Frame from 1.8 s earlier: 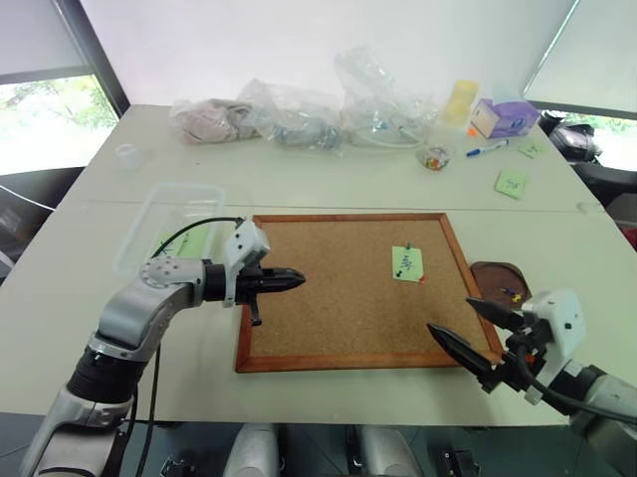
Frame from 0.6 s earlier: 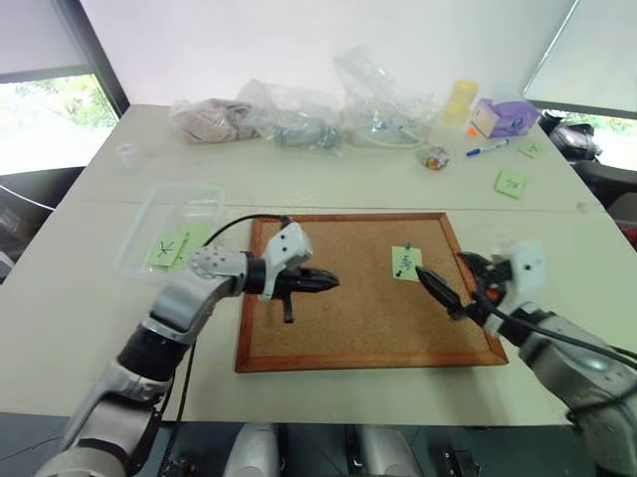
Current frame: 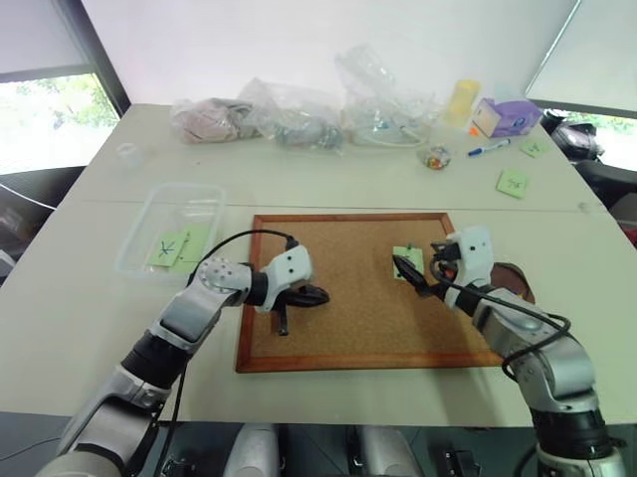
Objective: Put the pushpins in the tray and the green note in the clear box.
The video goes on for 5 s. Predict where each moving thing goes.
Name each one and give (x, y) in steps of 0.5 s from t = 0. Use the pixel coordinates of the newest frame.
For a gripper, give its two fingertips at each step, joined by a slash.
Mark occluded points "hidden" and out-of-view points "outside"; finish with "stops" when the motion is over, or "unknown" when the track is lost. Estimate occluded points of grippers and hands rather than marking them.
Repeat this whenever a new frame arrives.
dark green pushpin: (408, 246) (408, 246) (409, 246) (410, 246) (412, 236) (437, 226) hidden hidden hidden hidden hidden
right gripper: (392, 255)/(431, 243) (391, 241)/(427, 235) (398, 241)/(421, 237) (404, 242)/(416, 240) (409, 234)/(413, 233) (435, 223)/(439, 222) (483, 257)/(487, 256) (493, 269)/(515, 269) (441, 269)/(479, 265) (408, 278)/(445, 272) (418, 278)/(431, 276)

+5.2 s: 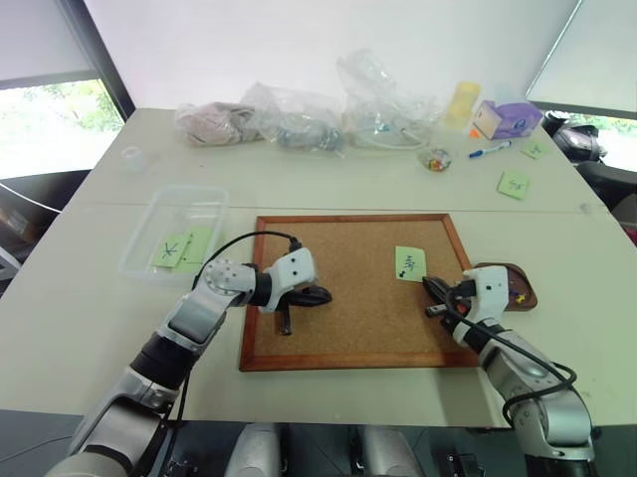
green note: (411, 264) (409, 263) (409, 263) (409, 263) (409, 263) (409, 263) (410, 263) (417, 251) (428, 234) (427, 212) (419, 219)
black pushpin: (402, 273) (402, 273) (402, 273) (402, 273) (402, 273) (402, 273) (403, 271) (410, 259) (419, 244) (417, 226) (407, 230)
left gripper: (332, 299)/(331, 295) (332, 299)/(331, 295) (332, 299)/(331, 295) (332, 299)/(331, 295) (332, 299)/(331, 295) (332, 300)/(331, 296) (332, 300)/(331, 296) (332, 300)/(331, 296) (361, 236)/(348, 221) (417, 201)/(407, 199) (426, 202)/(415, 203)
right gripper: (422, 278)/(426, 277) (451, 268)/(455, 267) (492, 273)/(496, 272) (476, 267)/(513, 265) (436, 253)/(481, 241) (381, 270)/(413, 260) (392, 268)/(409, 263) (407, 255)/(411, 254) (416, 241)/(420, 240) (413, 222)/(418, 220) (403, 227)/(408, 225)

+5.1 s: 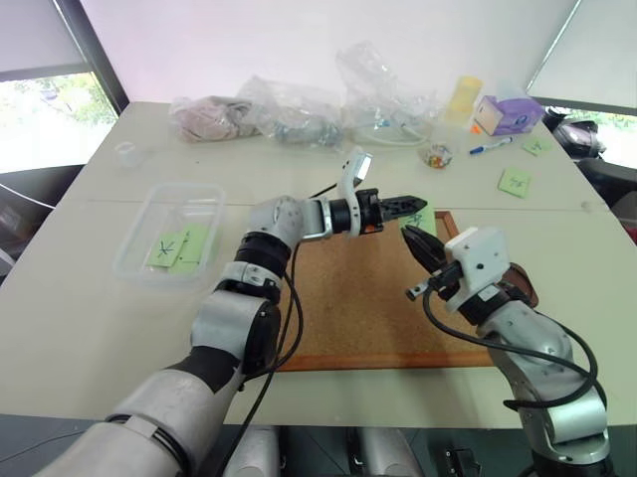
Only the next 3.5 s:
green note: (417, 221) (396, 239) (377, 252) (386, 258) (386, 256) (356, 238) (227, 193) (179, 244)
black pushpin: (405, 231) (402, 236) hidden hidden hidden (494, 279) hidden (494, 279)
left gripper: (428, 203)/(417, 204) (410, 226)/(407, 225) (392, 240)/(389, 237) (402, 245)/(399, 243) (402, 243)/(399, 241) (371, 226)/(369, 224) (243, 184)/(241, 181) (191, 223)/(185, 221)
right gripper: (401, 228)/(406, 226) (434, 245)/(439, 243) (524, 272)/(527, 271) (511, 274)/(520, 272) (496, 266)/(531, 264) (495, 242)/(544, 246) (375, 262)/(412, 236) (329, 279)/(358, 246)

